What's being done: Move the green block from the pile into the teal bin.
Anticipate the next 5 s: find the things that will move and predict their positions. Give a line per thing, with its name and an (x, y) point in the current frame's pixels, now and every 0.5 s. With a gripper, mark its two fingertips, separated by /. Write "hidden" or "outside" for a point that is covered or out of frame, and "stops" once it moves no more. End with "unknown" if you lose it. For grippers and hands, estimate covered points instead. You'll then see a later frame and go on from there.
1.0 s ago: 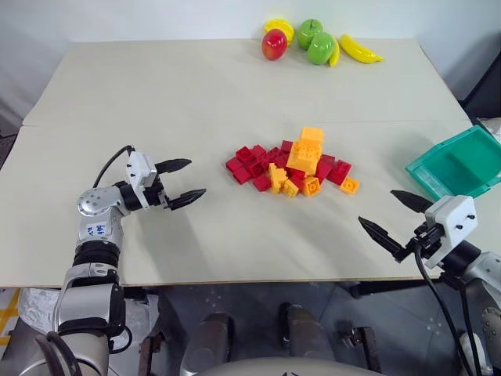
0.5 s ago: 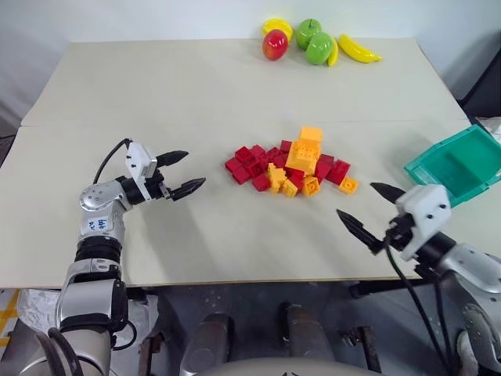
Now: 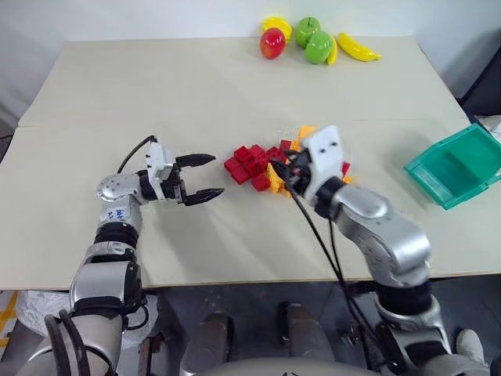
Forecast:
green block: hidden hidden hidden (332, 152) (335, 151) (338, 152) (337, 150) (335, 146) (456, 163) (490, 193) (492, 237)
square yellow block: (308, 135) (296, 133) (278, 130) (266, 128) (272, 128) (274, 128) (272, 128) (267, 127) (278, 128) (272, 128) (282, 128)
long yellow block: (303, 147) hidden hidden (343, 125) (346, 126) (349, 127) (347, 126) (341, 124) (354, 128) (348, 126) (359, 129)
long yellow block: hidden hidden hidden (351, 186) (355, 187) (359, 188) (358, 187) (355, 186) (365, 188) (360, 186) (369, 190)
small red block: hidden hidden hidden (324, 143) (329, 143) (331, 144) (330, 143) (325, 142) (336, 144) (330, 143) (341, 146)
left gripper: (216, 157)/(225, 190) (219, 154)/(226, 187) (219, 151)/(226, 184) (218, 150)/(226, 183) (221, 150)/(229, 184) (223, 152)/(231, 186) (228, 151)/(235, 185) (233, 150)/(240, 185) (269, 152)/(274, 187) (285, 144)/(294, 177) (276, 145)/(286, 176)
right gripper: (270, 160)/(287, 151) (280, 158)/(291, 151) (309, 160)/(320, 151) (325, 159)/(341, 150) (348, 175)/(377, 161) (358, 187)/(393, 168) (334, 156)/(364, 147) (325, 147)/(347, 144) (440, 162)/(467, 159) (478, 163)/(499, 168) (478, 168)/(499, 166)

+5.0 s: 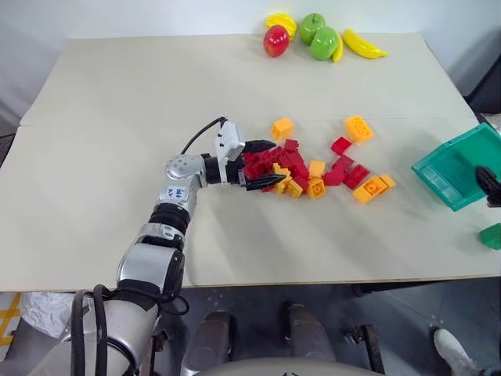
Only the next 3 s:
green block: (492, 237) (488, 237) (488, 237) (488, 237) (491, 208) (476, 141) (467, 160)
left gripper: (276, 145)/(286, 176) (283, 154)/(289, 188) (290, 157)/(294, 195) (293, 161)/(297, 198) (288, 161)/(293, 199) (292, 149)/(298, 186) (276, 146)/(283, 179)
right gripper: (478, 168)/(499, 166) outside (488, 231)/(499, 228) (476, 237)/(499, 231) (480, 210)/(499, 204) (463, 144)/(488, 138) (439, 144)/(483, 150)

